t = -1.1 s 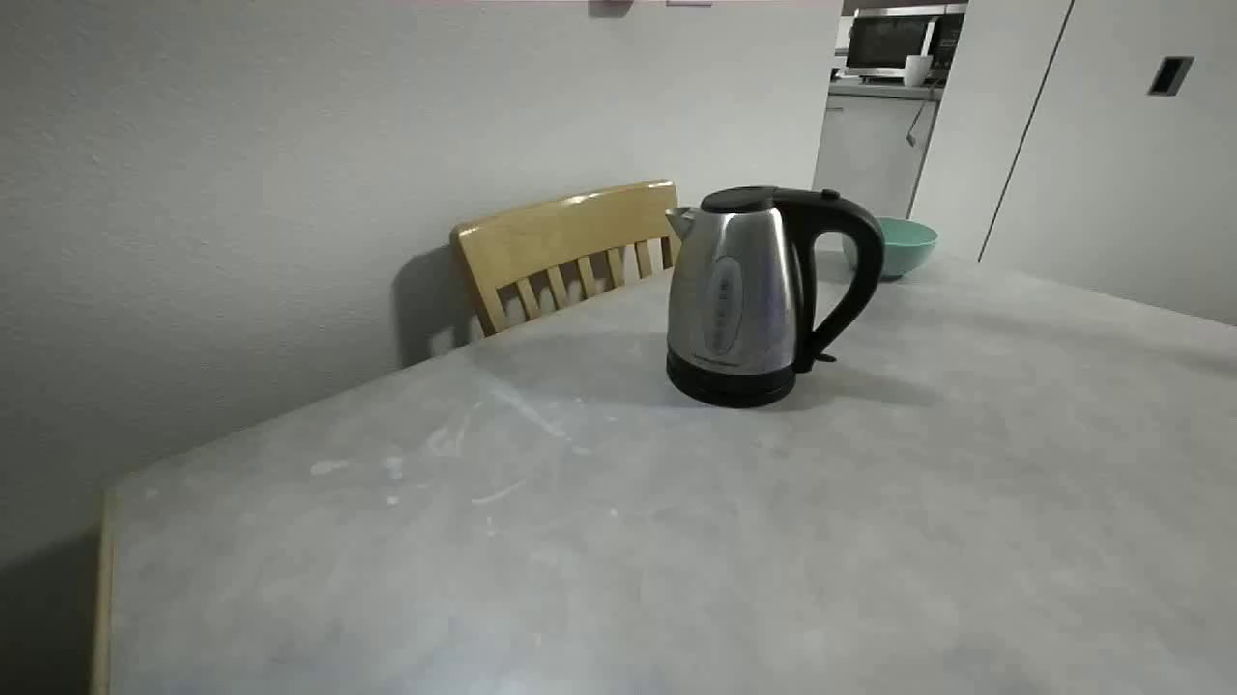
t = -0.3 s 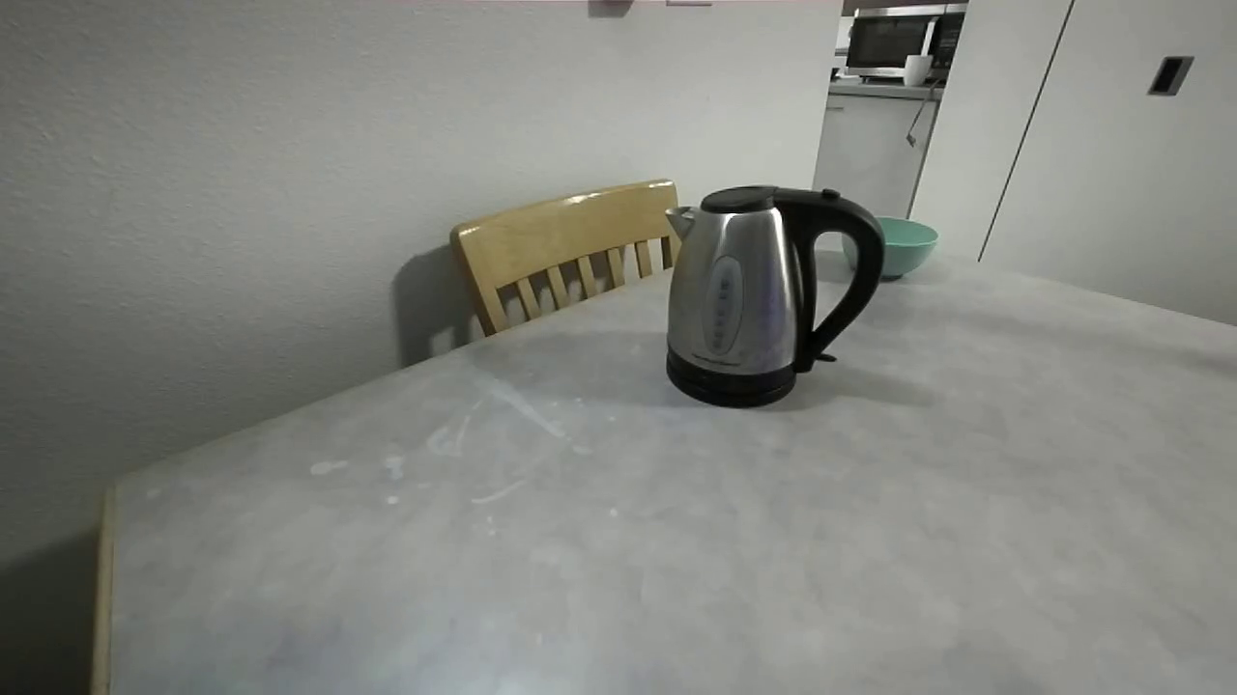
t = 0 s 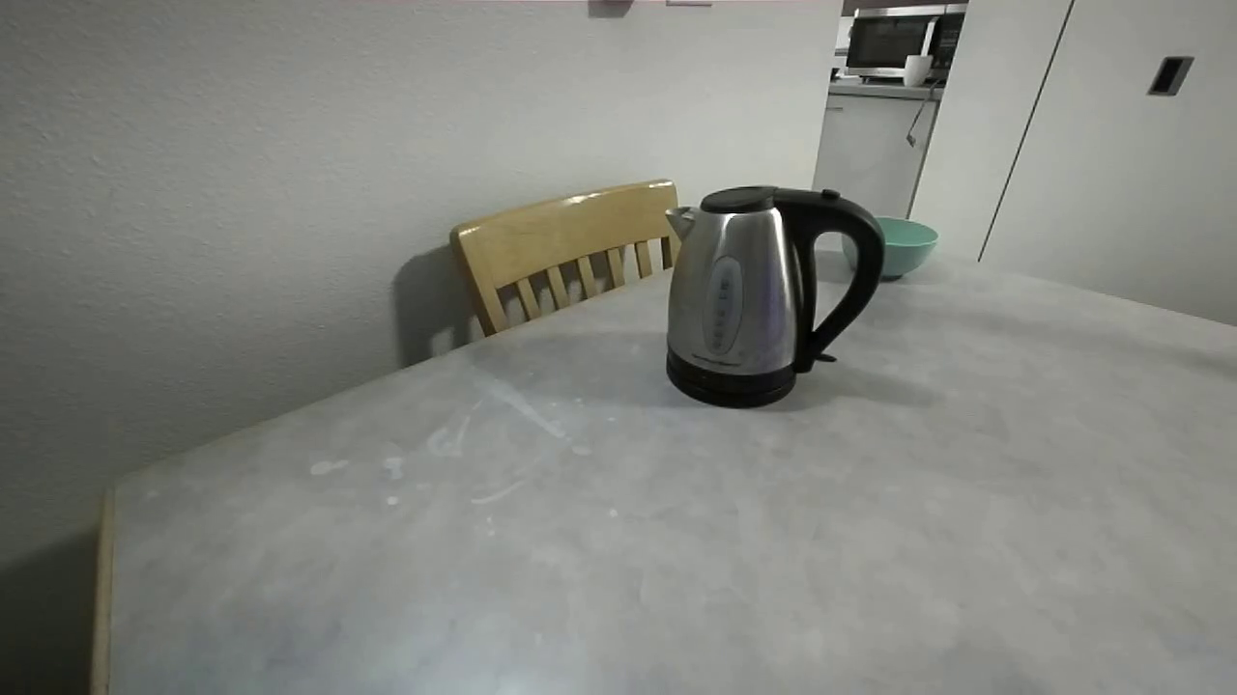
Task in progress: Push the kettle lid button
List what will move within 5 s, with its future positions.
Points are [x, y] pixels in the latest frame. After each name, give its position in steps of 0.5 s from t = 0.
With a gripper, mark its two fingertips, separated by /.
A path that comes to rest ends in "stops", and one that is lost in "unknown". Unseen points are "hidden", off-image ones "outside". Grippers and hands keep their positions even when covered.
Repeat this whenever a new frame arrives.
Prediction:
gripper: outside outside outside [988, 116]/[994, 97] [954, 132]/[953, 120] [944, 122]/[943, 123] [923, 108]/[910, 120] [880, 141]/[866, 162] [846, 165]/[838, 177] [836, 168]/[836, 168] [837, 192]/[837, 192]

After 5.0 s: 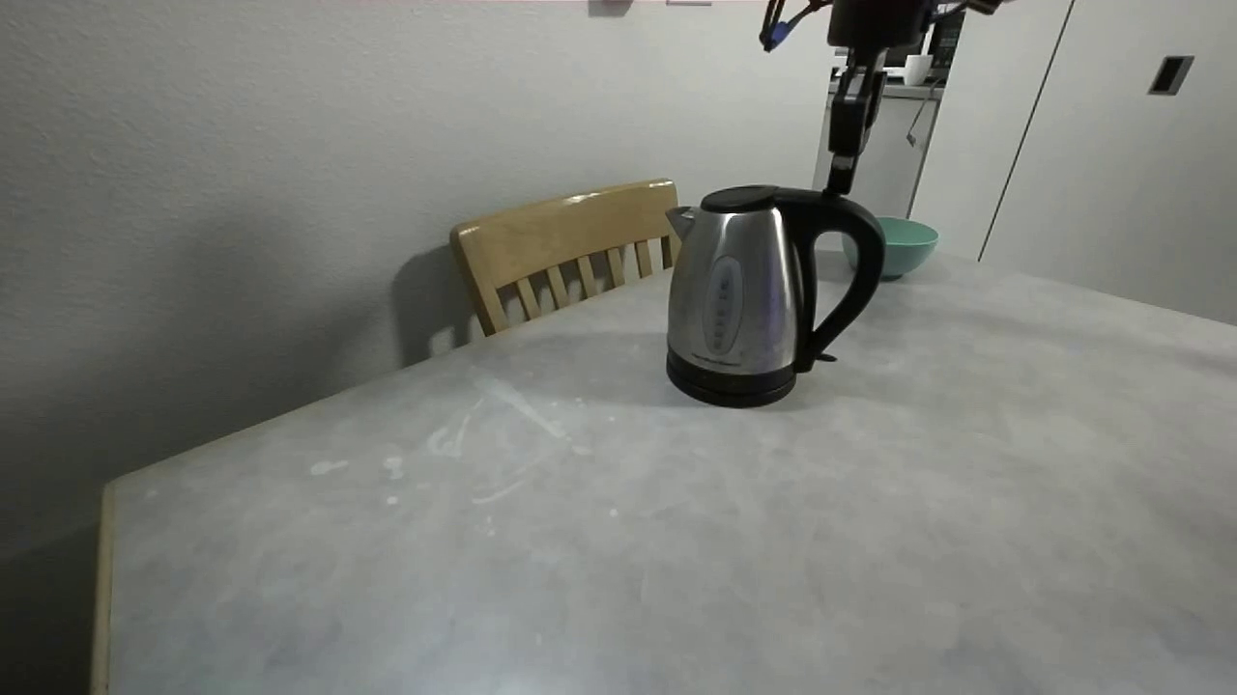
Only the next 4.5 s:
black kettle lid: [740, 199] [740, 199] [740, 199] [742, 196] [771, 158] stops
gripper: [837, 192]/[837, 192] [834, 181]/[834, 181] [838, 179]/[838, 179] [844, 185]/[844, 185] [850, 200]/[850, 200] [846, 192]/[846, 192] [840, 157]/[840, 157] [840, 151]/[838, 154] [843, 139]/[831, 150] [847, 130]/[827, 143]

